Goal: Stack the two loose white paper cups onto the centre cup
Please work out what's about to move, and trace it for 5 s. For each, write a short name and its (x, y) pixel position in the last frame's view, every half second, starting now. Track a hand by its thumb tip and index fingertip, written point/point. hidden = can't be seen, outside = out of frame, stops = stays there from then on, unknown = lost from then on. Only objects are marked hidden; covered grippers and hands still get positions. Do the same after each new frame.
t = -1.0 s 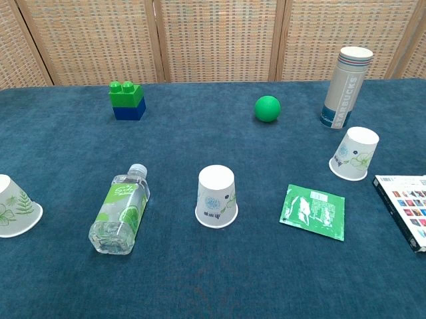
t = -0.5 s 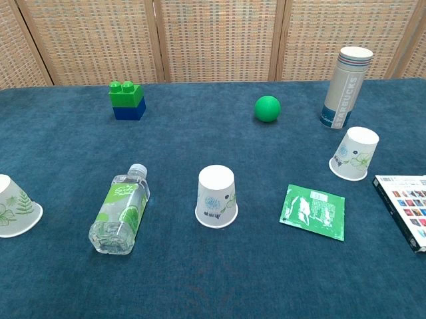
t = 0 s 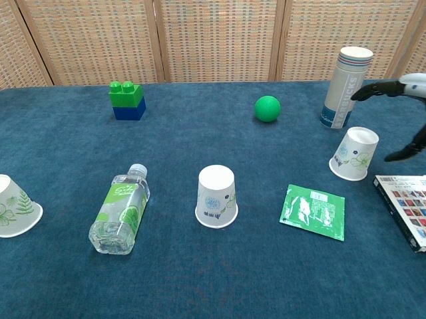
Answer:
white paper cup with blue and green flowers: (354, 154) (354, 154) (355, 153) (351, 152) (333, 141) (261, 125) (214, 150) (218, 156) (218, 159) (216, 191) (216, 191)
right robot hand: (385, 159)/(351, 99) (343, 159)/(324, 124) (351, 160)/(332, 126) (350, 152)/(340, 130) (334, 142)/(322, 120) (263, 129)/(243, 100) (212, 158)/(190, 128) (214, 163)/(195, 136) (214, 166)/(195, 140) (231, 167)/(188, 122) (331, 146)/(281, 71)

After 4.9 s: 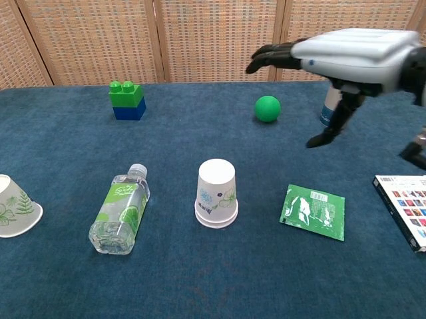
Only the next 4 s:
white paper cup with green fern print: (11, 207) (11, 207) (11, 207) (13, 205) (23, 182) (80, 120) (167, 129) (200, 143) (213, 154)
left robot hand: outside outside (0, 214)/(25, 172) (0, 213)/(23, 176) (10, 190)/(33, 157) (70, 128)/(92, 94) (157, 134)/(184, 103) (192, 150)/(219, 120) (206, 161)/(234, 131)
right robot hand: (307, 146)/(247, 72) (425, 146)/(418, 70) outside outside outside outside outside outside outside

